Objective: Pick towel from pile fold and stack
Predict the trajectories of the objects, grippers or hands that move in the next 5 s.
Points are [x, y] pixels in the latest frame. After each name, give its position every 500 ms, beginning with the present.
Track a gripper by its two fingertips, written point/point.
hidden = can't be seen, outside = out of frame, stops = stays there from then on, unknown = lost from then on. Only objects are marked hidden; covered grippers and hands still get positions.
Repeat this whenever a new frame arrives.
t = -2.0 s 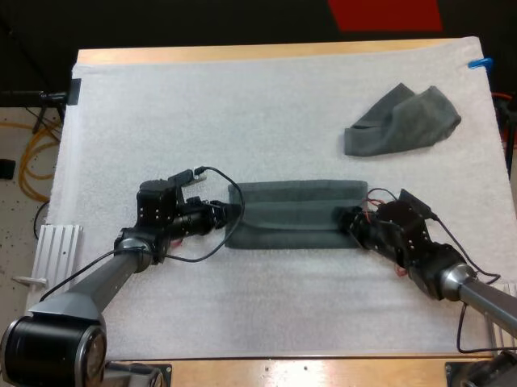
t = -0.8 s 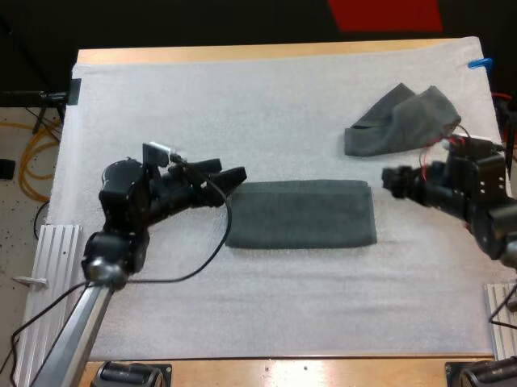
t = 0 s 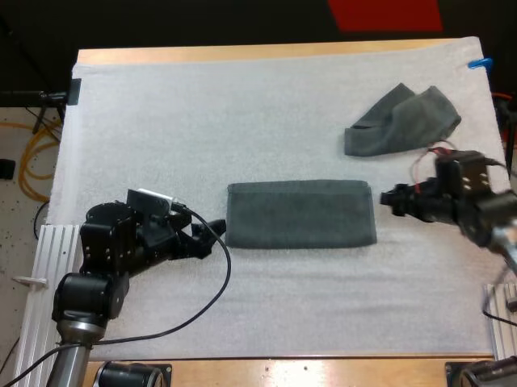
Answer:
dark grey towel: [301, 214] [301, 214] [320, 215] [348, 214] [356, 214] [347, 215] [341, 215] [341, 215] [341, 215] [341, 215] [346, 215]
robot's left gripper: [196, 215]/[225, 218] [195, 231]/[225, 234] [195, 231]/[225, 235] [195, 231]/[225, 235] [197, 232]/[227, 236] [199, 232]/[228, 237] [199, 232]/[228, 237] [237, 226]/[265, 229] [277, 215]/[305, 212] [310, 215]/[339, 208] [335, 227]/[357, 221]
robot's right gripper: [392, 200]/[423, 193] [354, 214]/[377, 212] [367, 215]/[369, 214] [436, 195]/[437, 195] [348, 209]/[349, 209] [330, 208]/[332, 208] [295, 206]/[322, 197] [337, 209]/[372, 189] [392, 243]/[435, 221] [398, 249]/[442, 227] [397, 248]/[442, 227]

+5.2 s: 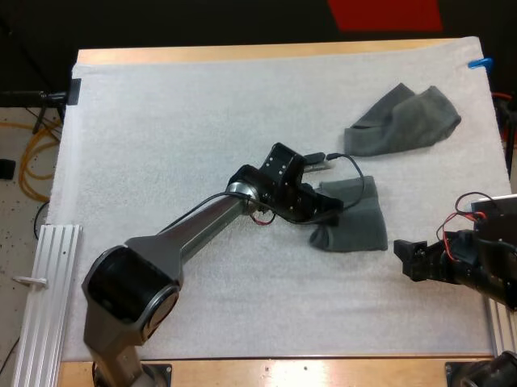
dark grey towel: [349, 214] [253, 198] [166, 202] [139, 206] stops
robot's left gripper: [344, 221]/[347, 220] [246, 194]/[247, 194] [140, 194]/[141, 194] [76, 199]/[112, 200] [90, 163]/[129, 158] [89, 165]/[130, 161] [100, 176]/[146, 183] [87, 251]/[137, 260] [92, 313]/[140, 322] [93, 293]/[140, 299] [107, 283]/[150, 286]
robot's right gripper: [397, 248]/[442, 228] [383, 233]/[425, 210] [382, 233]/[424, 209] [377, 232]/[417, 209] [376, 232]/[416, 209] [388, 214]/[430, 195] [466, 207]/outside [511, 261]/outside [503, 290]/outside [492, 283]/outside [464, 280]/outside

